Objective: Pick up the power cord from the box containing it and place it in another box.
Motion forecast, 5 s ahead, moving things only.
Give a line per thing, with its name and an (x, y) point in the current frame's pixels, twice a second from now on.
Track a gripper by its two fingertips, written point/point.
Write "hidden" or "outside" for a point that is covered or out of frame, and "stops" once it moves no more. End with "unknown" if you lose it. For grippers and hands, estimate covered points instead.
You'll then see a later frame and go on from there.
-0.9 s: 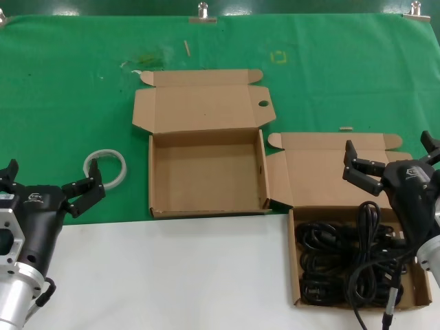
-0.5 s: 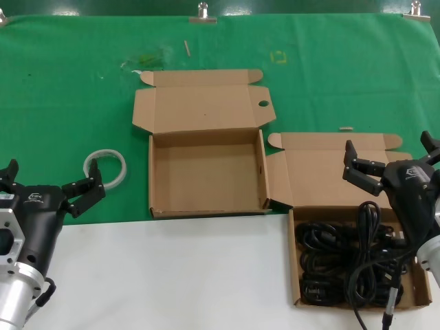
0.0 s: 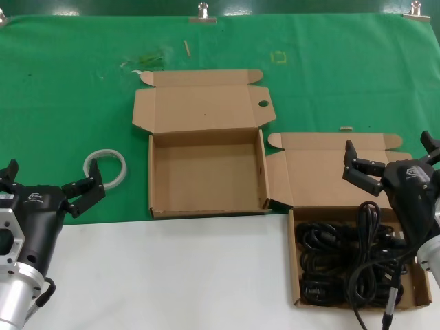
black bundled power cord: (365, 254) (365, 255) (367, 255) (365, 254) (365, 254) (365, 254) (364, 253) (366, 231) (317, 173) (258, 150) (227, 162)
robot's left gripper: (20, 153)/(98, 156) (20, 153)/(98, 156) (22, 152)/(96, 155) (34, 148)/(89, 150) (51, 144)/(75, 145) (59, 144)/(68, 144) stops
robot's right gripper: (348, 145)/(420, 136) (348, 145)/(420, 136) (343, 143)/(419, 134) (335, 201)/(404, 208) (339, 219)/(399, 233) (340, 220)/(386, 230) (349, 219)/(371, 224) (360, 209)/(371, 211) (309, 122)/(320, 123) (235, 131)/(243, 127) (203, 145)/(211, 139)

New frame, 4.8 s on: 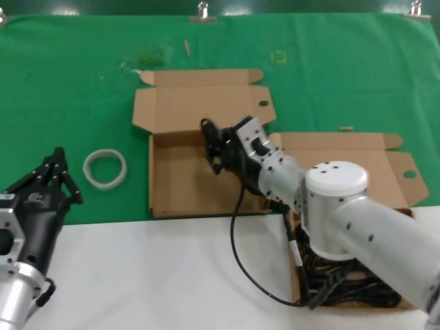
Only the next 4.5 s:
black bundled power cord: (231, 158) (219, 170) (209, 179) stops
robot's left gripper: (61, 144)/(66, 144) (61, 144)/(66, 144) (61, 144)/(66, 144) (61, 144)/(66, 144) (56, 144)/(71, 145) (44, 145)/(81, 147) (29, 150)/(92, 152) (21, 153)/(97, 156) stops
robot's right gripper: (210, 139)/(218, 133) (195, 158)/(205, 149) (181, 117)/(208, 95) (205, 88)/(255, 56) (220, 96)/(284, 63) (247, 102)/(314, 76) (281, 113)/(349, 95) (320, 131)/(390, 118) (346, 145)/(417, 136) (346, 145)/(418, 136)

